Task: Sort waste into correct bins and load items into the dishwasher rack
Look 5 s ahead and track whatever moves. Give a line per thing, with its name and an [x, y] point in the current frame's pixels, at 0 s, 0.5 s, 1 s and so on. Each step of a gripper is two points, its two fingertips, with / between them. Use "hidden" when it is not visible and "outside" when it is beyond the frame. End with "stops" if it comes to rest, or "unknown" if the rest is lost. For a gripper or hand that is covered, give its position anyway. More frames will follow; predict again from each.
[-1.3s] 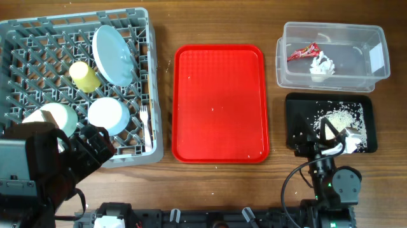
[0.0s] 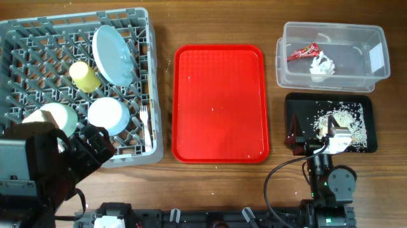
robot's left gripper: [67, 157]/[104, 132] [65, 158]/[103, 133] [77, 157]/[114, 139] [112, 136]/[142, 131] [112, 124]/[143, 124] [112, 120]/[143, 122] [109, 116]/[141, 118] [108, 117]/[138, 116] [110, 121]/[142, 121] [112, 120]/[145, 122] [112, 120]/[145, 122]

